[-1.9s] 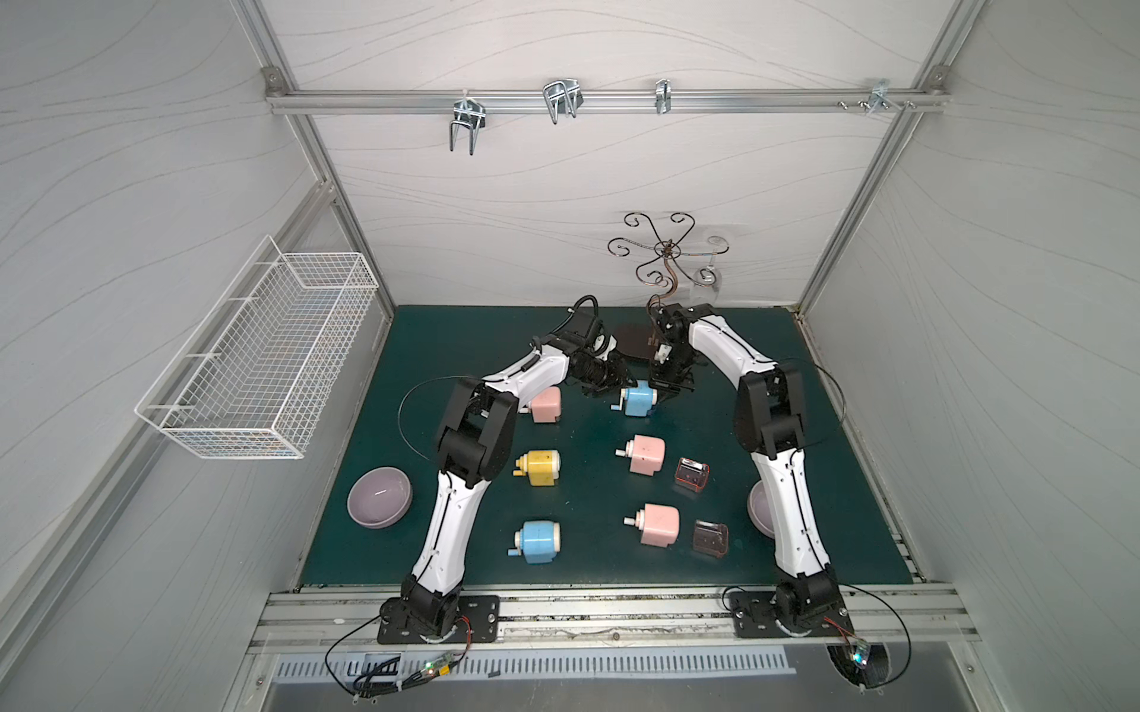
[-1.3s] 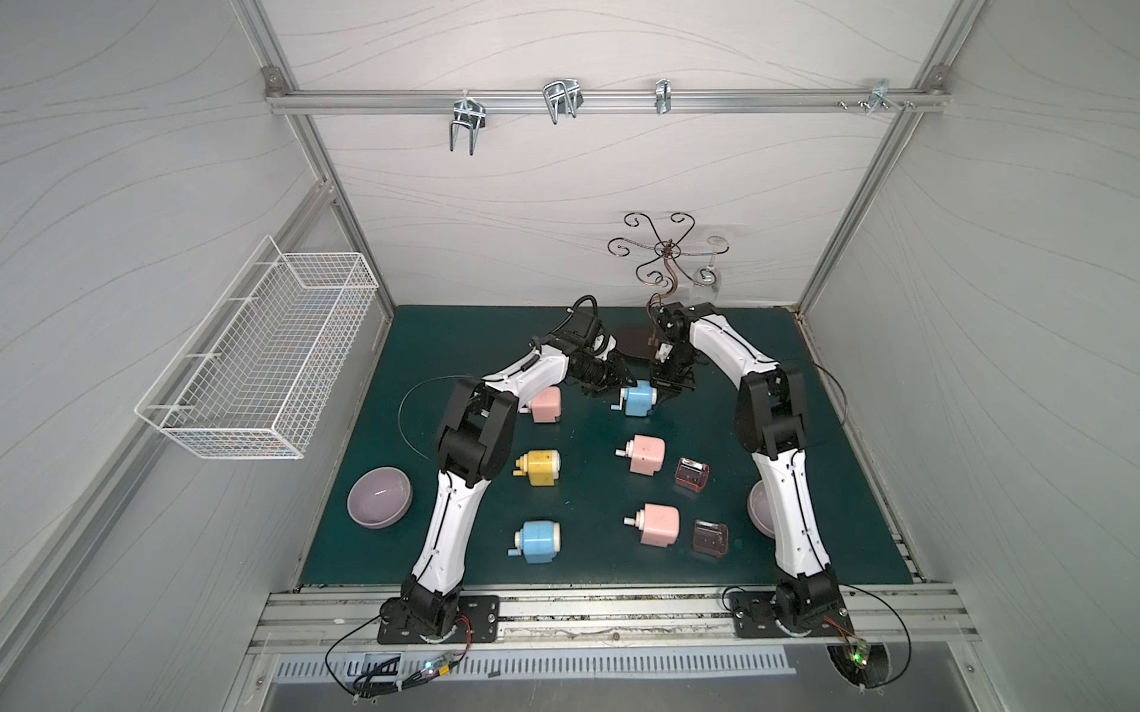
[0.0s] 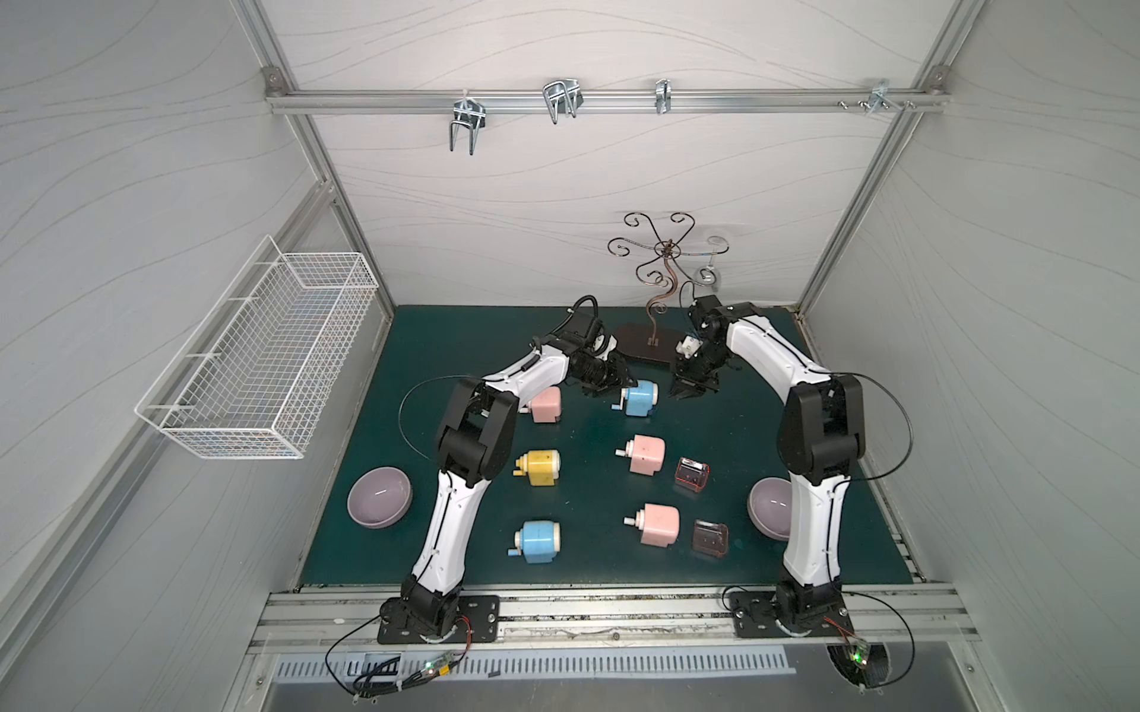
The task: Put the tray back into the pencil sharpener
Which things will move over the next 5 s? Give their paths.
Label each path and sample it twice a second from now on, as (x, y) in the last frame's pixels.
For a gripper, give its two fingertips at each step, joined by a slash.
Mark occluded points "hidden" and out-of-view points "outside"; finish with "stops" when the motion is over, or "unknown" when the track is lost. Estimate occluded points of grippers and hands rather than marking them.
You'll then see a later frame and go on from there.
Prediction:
right gripper: (673, 392)/(680, 399) (680, 408)/(685, 415) (685, 399)/(689, 407) (678, 396)/(682, 404) (664, 399)/(668, 406) (664, 400)/(667, 407) (663, 402)/(666, 409) (666, 400)/(670, 407) (673, 397)/(677, 404) (684, 400)/(688, 407) (699, 409)/(704, 416)

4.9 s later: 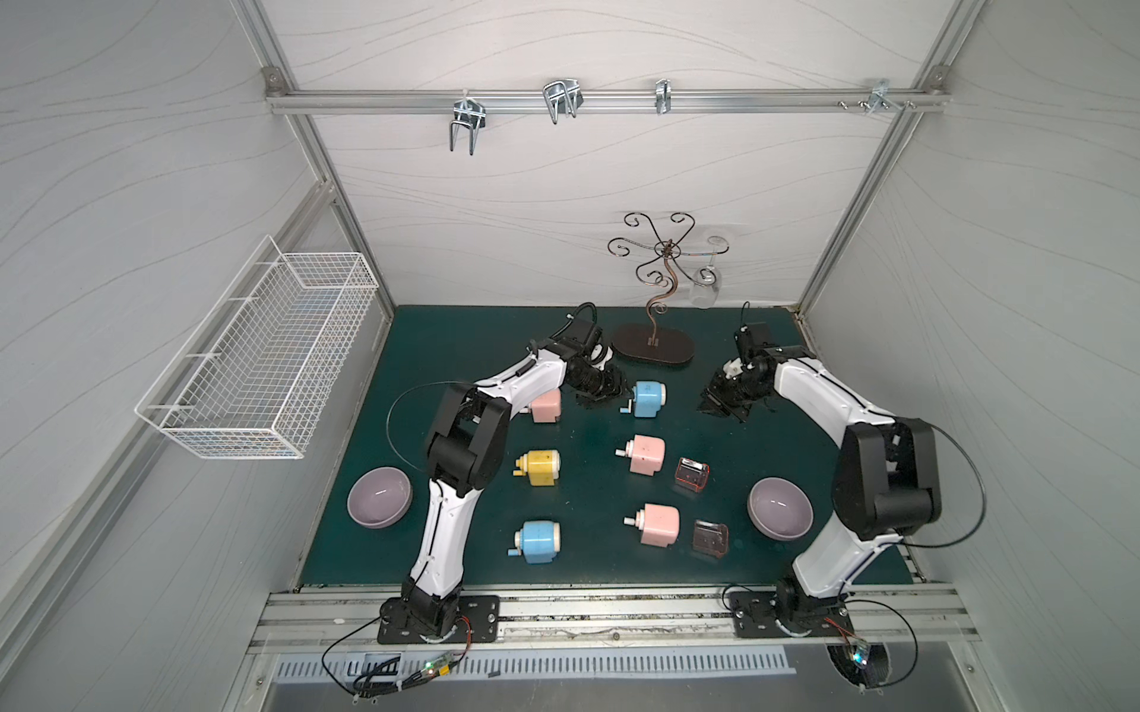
left gripper: (622, 401)/(631, 392) (614, 418)/(623, 409) (606, 436)/(615, 426) (600, 451)/(609, 440) (598, 454)/(607, 443) (597, 456)/(606, 445) (597, 455)/(606, 444) (603, 451)/(612, 440) (617, 451)/(626, 441) (629, 452)/(638, 441) (632, 452)/(641, 441)
right gripper: (698, 406)/(704, 413) (701, 428)/(707, 436) (705, 450)/(711, 460) (706, 468)/(713, 479) (702, 468)/(709, 479) (698, 469)/(705, 479) (698, 471)/(705, 478) (696, 467)/(703, 474) stops

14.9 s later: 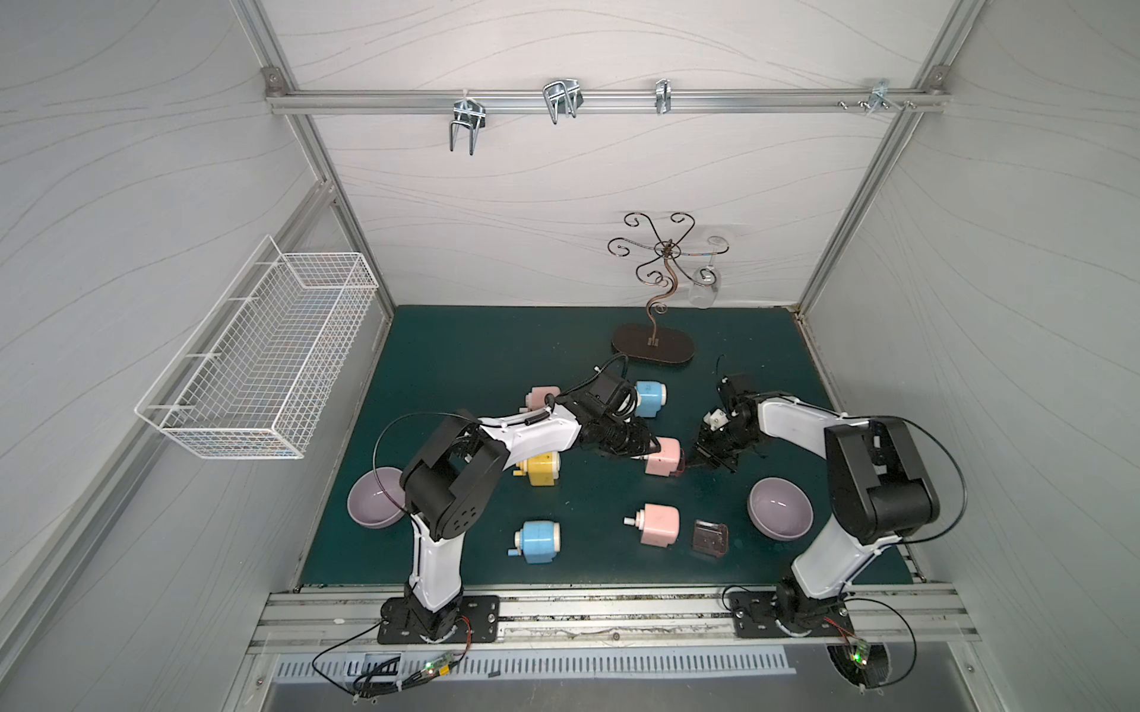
left gripper: (654, 454)/(661, 445) (654, 454)/(661, 445) (654, 454)/(661, 445) (654, 454)/(661, 445) (643, 444)/(650, 432) (620, 461)/(626, 446) (609, 475)/(615, 459) stops
right gripper: (686, 459)/(691, 466) (684, 459)/(689, 466) (681, 459)/(687, 466) (688, 454)/(693, 462) (703, 452)/(709, 462) (715, 496)/(723, 508) (716, 526)/(724, 539) stops

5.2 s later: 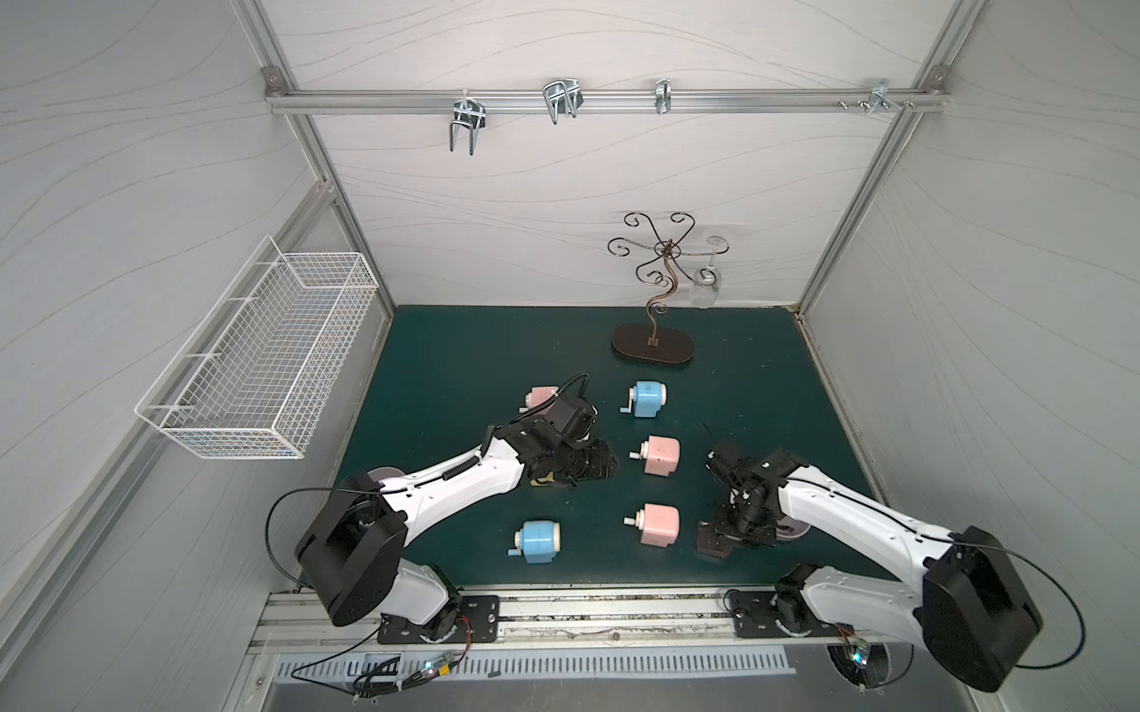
left gripper: (611, 475)/(616, 461) (613, 477)/(618, 463) (636, 513)/(643, 498) (647, 522)/(655, 509) stops

